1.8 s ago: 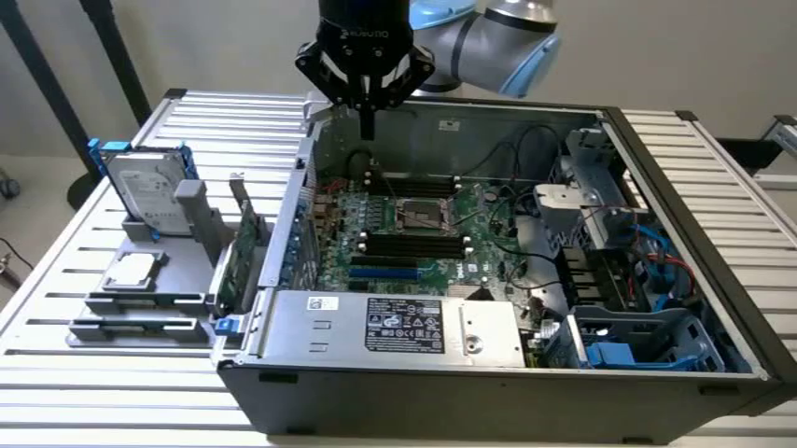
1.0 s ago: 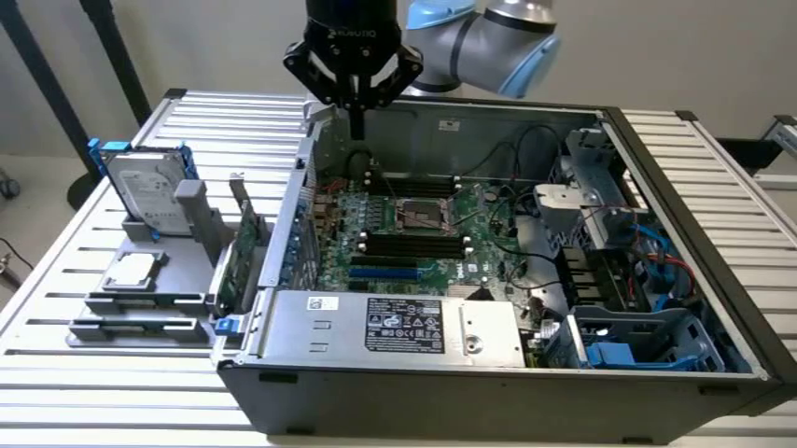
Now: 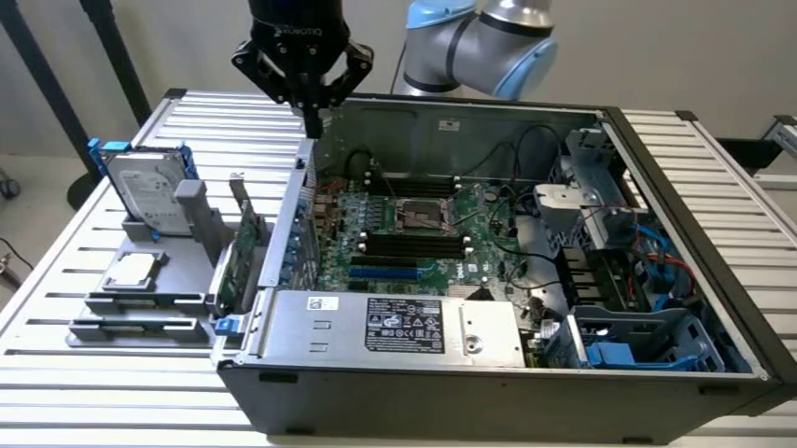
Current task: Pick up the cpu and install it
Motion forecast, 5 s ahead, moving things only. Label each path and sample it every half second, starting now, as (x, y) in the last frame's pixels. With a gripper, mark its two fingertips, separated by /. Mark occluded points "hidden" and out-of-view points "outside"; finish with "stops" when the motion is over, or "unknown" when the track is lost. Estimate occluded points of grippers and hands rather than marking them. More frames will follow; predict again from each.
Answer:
gripper: (320, 134)/(319, 134) (298, 134)/(298, 134) (277, 135)/(277, 135) (256, 136)/(255, 136) (235, 138)/(234, 138) (214, 141)/(213, 141) (193, 144)/(192, 144) (172, 146)/(171, 146) (150, 149)/(150, 149) (130, 151)/(129, 151) (109, 154)/(108, 154)

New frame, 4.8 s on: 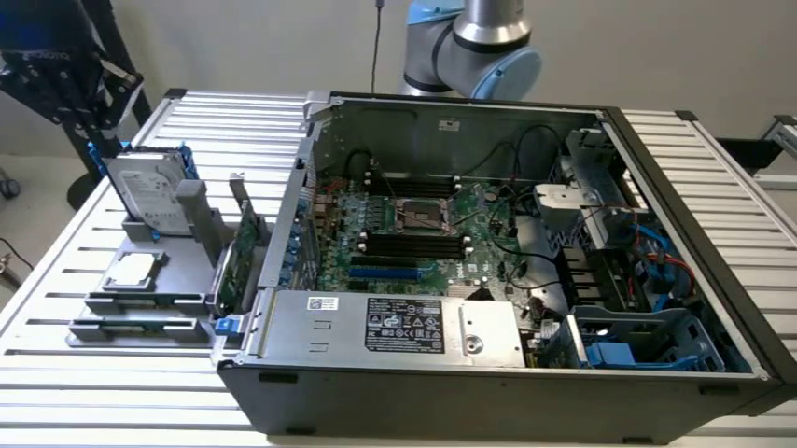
gripper: (117, 153)/(117, 153) (96, 155)/(96, 155) (89, 156)/(88, 156) (89, 156)/(88, 156) (89, 156)/(88, 156) (93, 156)/(84, 156) (106, 159)/(74, 157) (114, 165)/(72, 162) (118, 172)/(73, 169) (119, 181)/(74, 178) (119, 191)/(74, 188)

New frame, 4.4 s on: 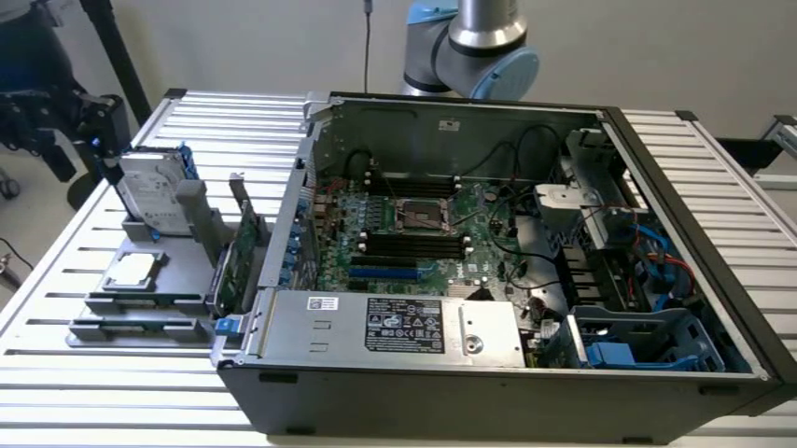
gripper: (118, 179)/(74, 176) (119, 189)/(74, 186) (119, 199)/(74, 196) (119, 209)/(75, 206) (121, 216)/(78, 214) (125, 222)/(81, 220) (128, 227)/(85, 225) (132, 232)/(88, 231) (135, 237)/(92, 236) (138, 241)/(96, 241) (141, 246)/(100, 246)

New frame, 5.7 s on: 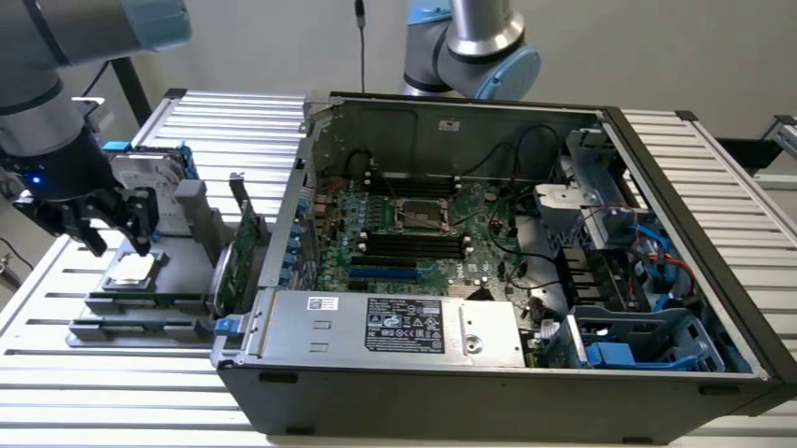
gripper: (145, 253)/(104, 253) (148, 257)/(107, 258) (151, 262)/(111, 262) (153, 266)/(114, 266) stops

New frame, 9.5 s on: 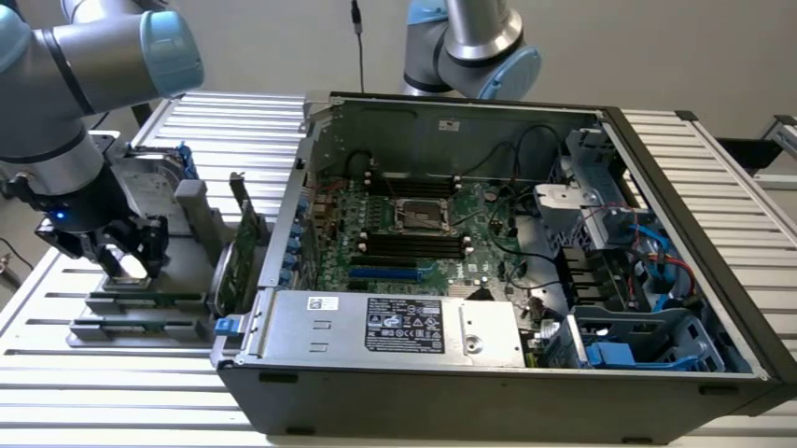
silver square CPU: (132, 269) (129, 264) (124, 257) (118, 246) (117, 234) (115, 222) (115, 207) (119, 193) (124, 178) (136, 162) (150, 148)
gripper: (153, 274)/(118, 274) (152, 271)/(116, 271) (146, 263)/(110, 262) (141, 252)/(103, 251) (139, 240)/(100, 239) (141, 227)/(101, 227) (143, 213)/(101, 213) (145, 198)/(101, 198) (152, 182)/(107, 183) (165, 167)/(119, 167) (180, 152)/(132, 152)

